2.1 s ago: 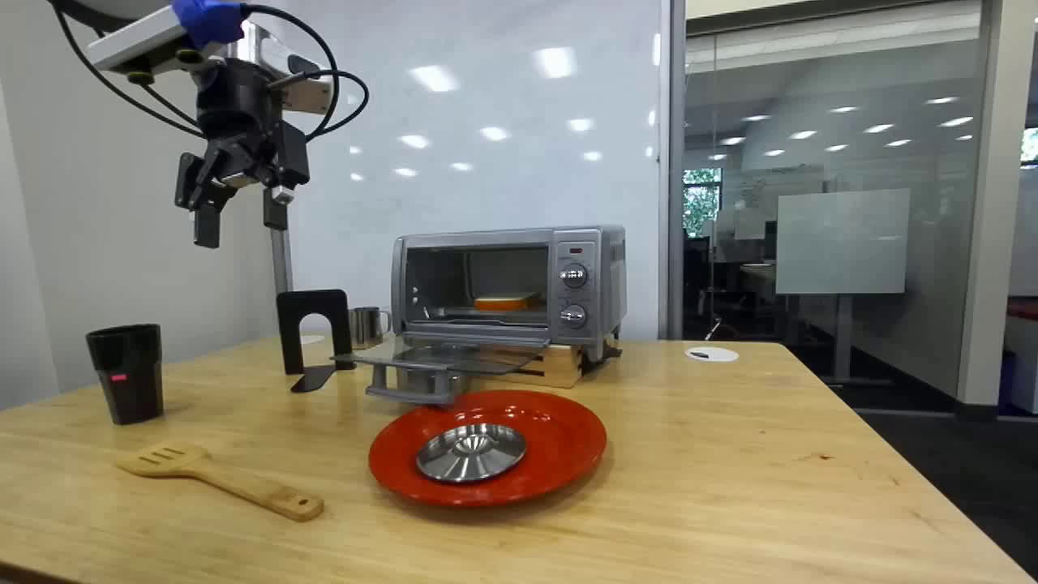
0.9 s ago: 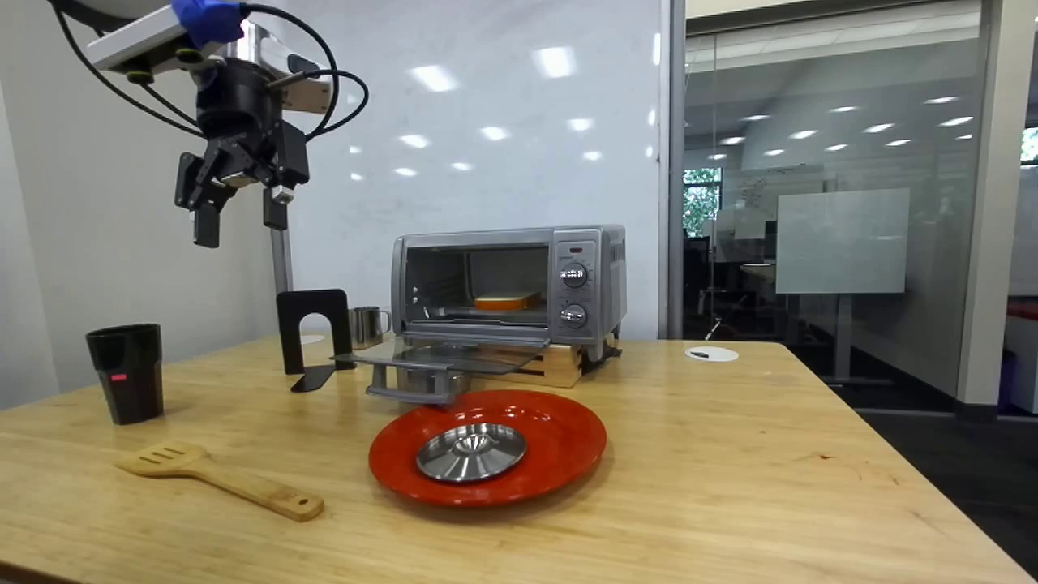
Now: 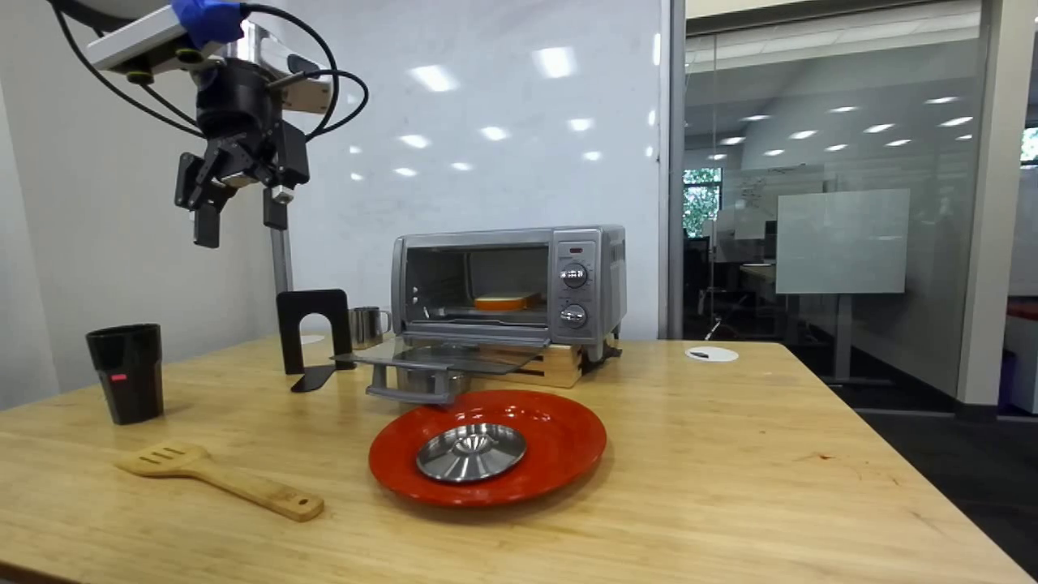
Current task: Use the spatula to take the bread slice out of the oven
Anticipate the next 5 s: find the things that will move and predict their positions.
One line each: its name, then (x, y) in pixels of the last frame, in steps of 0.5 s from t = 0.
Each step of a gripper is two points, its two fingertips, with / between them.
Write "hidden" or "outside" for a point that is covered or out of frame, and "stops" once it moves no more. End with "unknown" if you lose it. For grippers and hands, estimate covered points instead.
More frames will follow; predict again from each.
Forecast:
gripper: (274, 229)/(209, 245) (214, 237)/(137, 257) (175, 254)/(94, 272) (177, 253)/(97, 271) (177, 253)/(97, 271) (175, 247)/(89, 263) (210, 236)/(119, 248) (247, 279)/(154, 292) (263, 320)/(162, 333) (268, 327)/(164, 340) (265, 343)/(160, 357)

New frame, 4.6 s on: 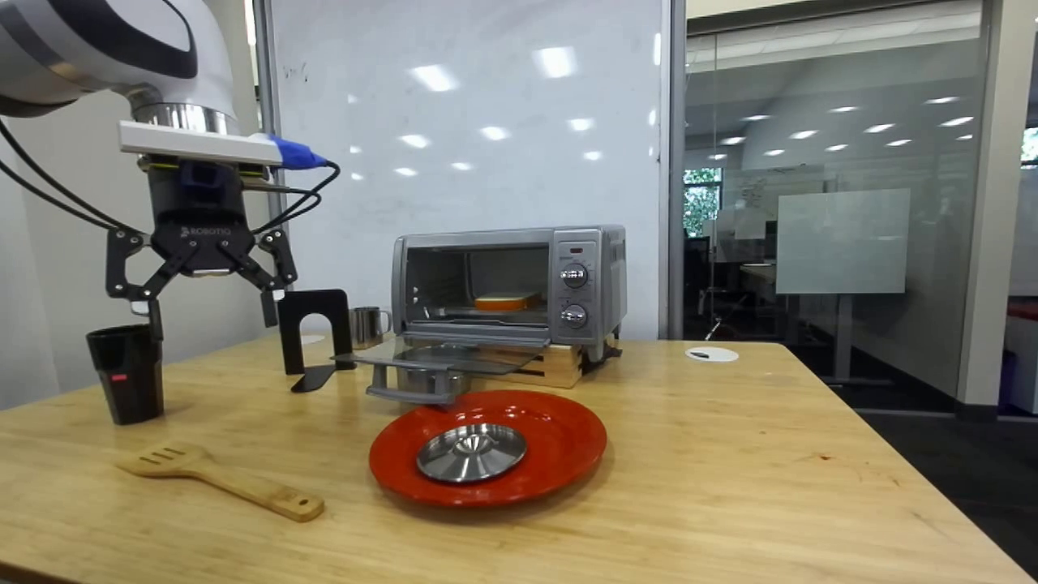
wooden spatula: (216, 479) (216, 479) (216, 479) (216, 479) (216, 479) (216, 479) (216, 479) (216, 480) (220, 480) (231, 458) (239, 399)
gripper: (267, 327)/(164, 340) (268, 351)/(162, 366) (299, 382)/(193, 408) (316, 403)/(210, 435) (322, 423)/(217, 459) (321, 447)/(222, 490) (308, 462)/(214, 509) (297, 475)/(228, 513) (271, 496)/(242, 512) (279, 489)/(252, 503) (266, 437)/(237, 445)

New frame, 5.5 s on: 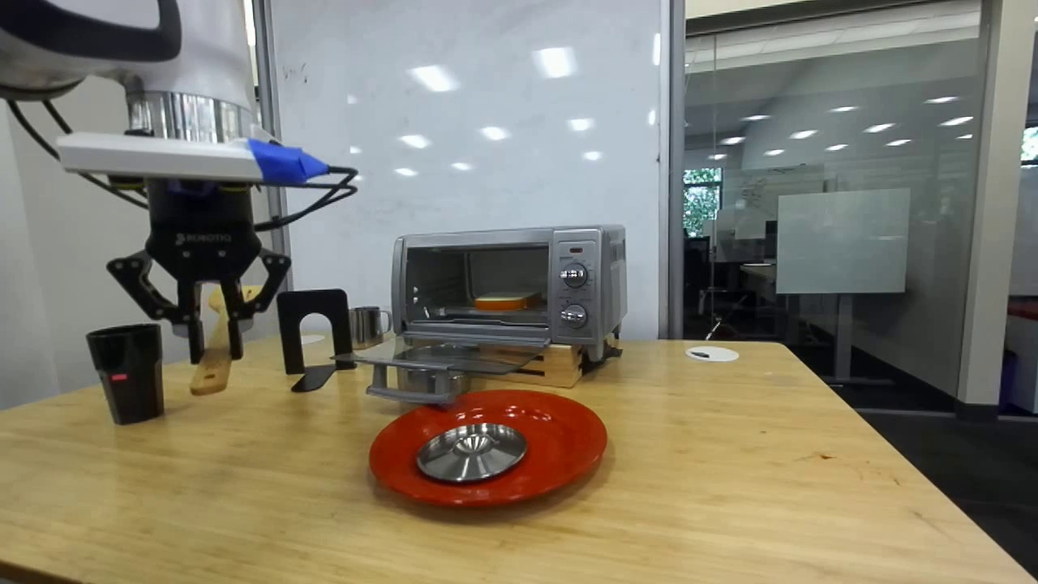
wooden spatula: (222, 331) (273, 274) (334, 261) (387, 271) (412, 287) (426, 298) (433, 305) (434, 308) (438, 310) (442, 311) (446, 313)
gripper: (234, 360)/(203, 363) (249, 293)/(222, 293) (308, 274)/(288, 273) (353, 285)/(337, 284) (379, 297)/(364, 296) (392, 307)/(378, 306) (396, 310)/(382, 310) (398, 309)/(384, 308) (404, 316)/(389, 315) (413, 316)/(399, 316) (418, 315)/(403, 315)

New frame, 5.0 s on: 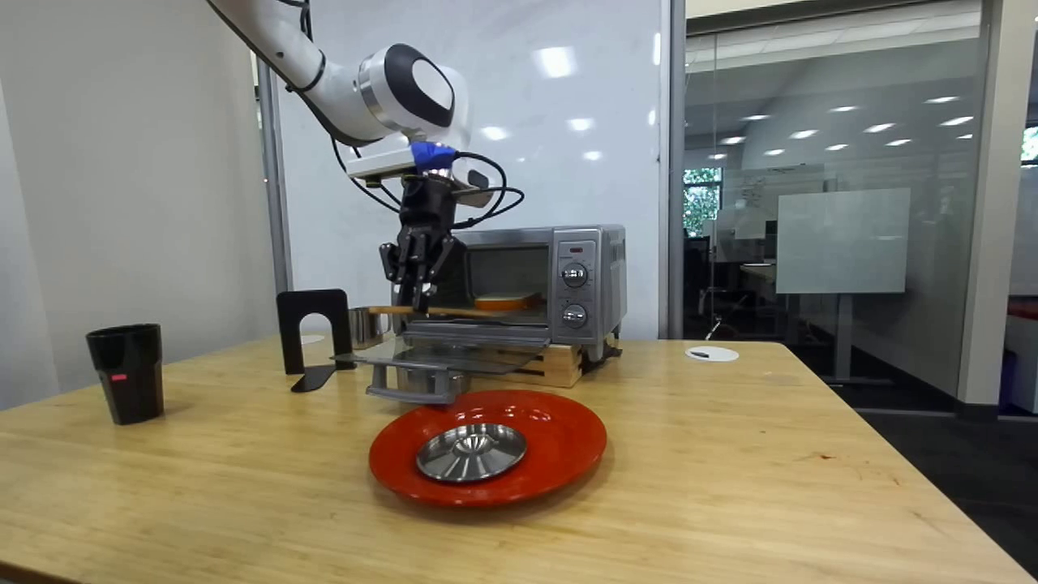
wooden spatula: (446, 313) (449, 315) (455, 314) (464, 310) (463, 310) (462, 311) (463, 311) (468, 310) (472, 310) (473, 307) (475, 299)
gripper: (418, 315)/(403, 315) (420, 323)/(406, 323) (431, 321)/(416, 322) (440, 319)/(426, 320) (440, 319)/(426, 320) (438, 320)/(423, 321) (439, 322)/(424, 323) (448, 320)/(433, 321) (451, 320)/(437, 320) (454, 316)/(440, 317) (458, 308)/(444, 309)

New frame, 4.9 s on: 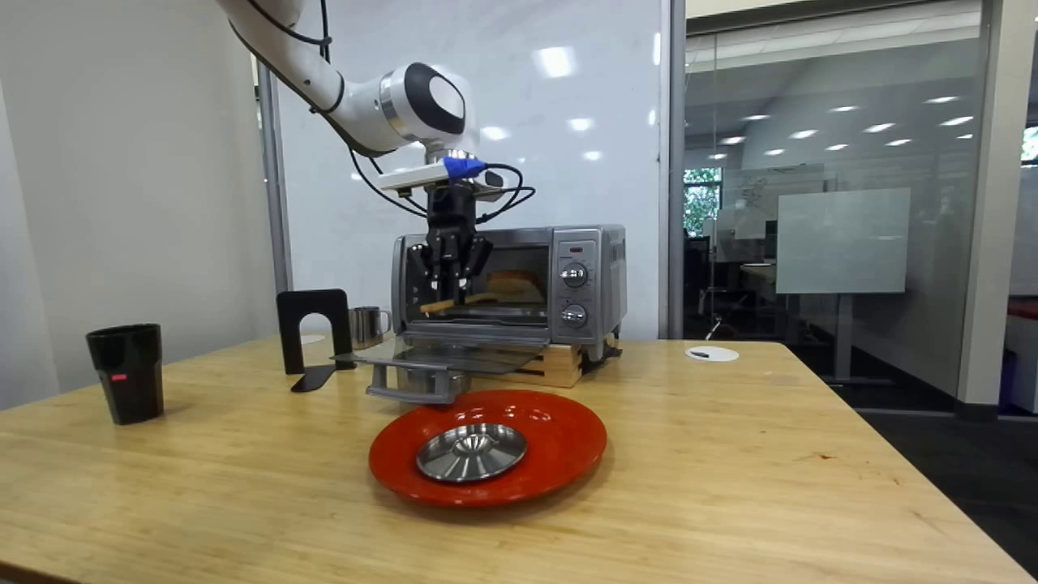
wooden spatula: (475, 298) (477, 305) (477, 305) (479, 304) (483, 302) (485, 307) (485, 307) (477, 305) (464, 304) (450, 305) (433, 310)
bread slice: (516, 282) (517, 293) (517, 295) (517, 293) (517, 290) (517, 297) (517, 297) (507, 294) (492, 289) (478, 288) (468, 292)
gripper: (457, 308)/(443, 309) (459, 313)/(445, 314) (460, 316)/(446, 317) (463, 311)/(449, 312) (472, 311)/(459, 312) (476, 315)/(462, 316) (475, 315)/(461, 316) (470, 317)/(456, 317) (462, 315)/(448, 315) (443, 319)/(429, 319) (424, 322)/(409, 322)

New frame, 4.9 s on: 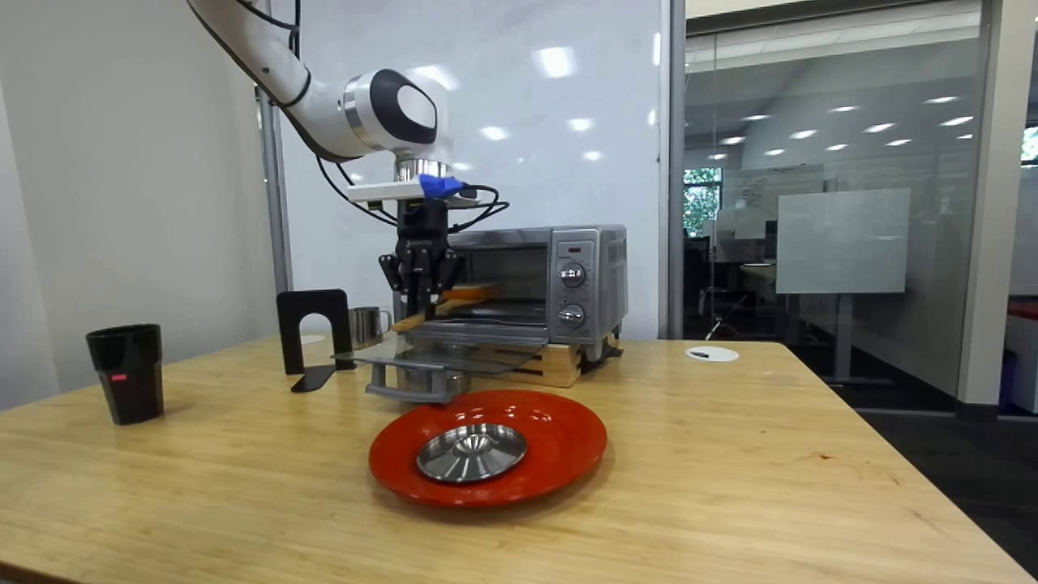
wooden spatula: (436, 310) (425, 311) (408, 318) (386, 327) (358, 336) (321, 341) (277, 344) (215, 354) (192, 351) (196, 364) (220, 378)
bread slice: (470, 292) (461, 292) (449, 296) (434, 301) (414, 305) (384, 307) (346, 308) (286, 315) (248, 315) (237, 327) (249, 342)
gripper: (428, 322)/(413, 322) (415, 322)/(399, 322) (398, 329)/(381, 329) (373, 342)/(355, 342) (344, 351)/(324, 351) (303, 360)/(281, 360) (257, 361)/(232, 362) (192, 373)/(162, 374) (173, 371)/(141, 374) (178, 383)/(146, 387) (206, 403)/(177, 407)

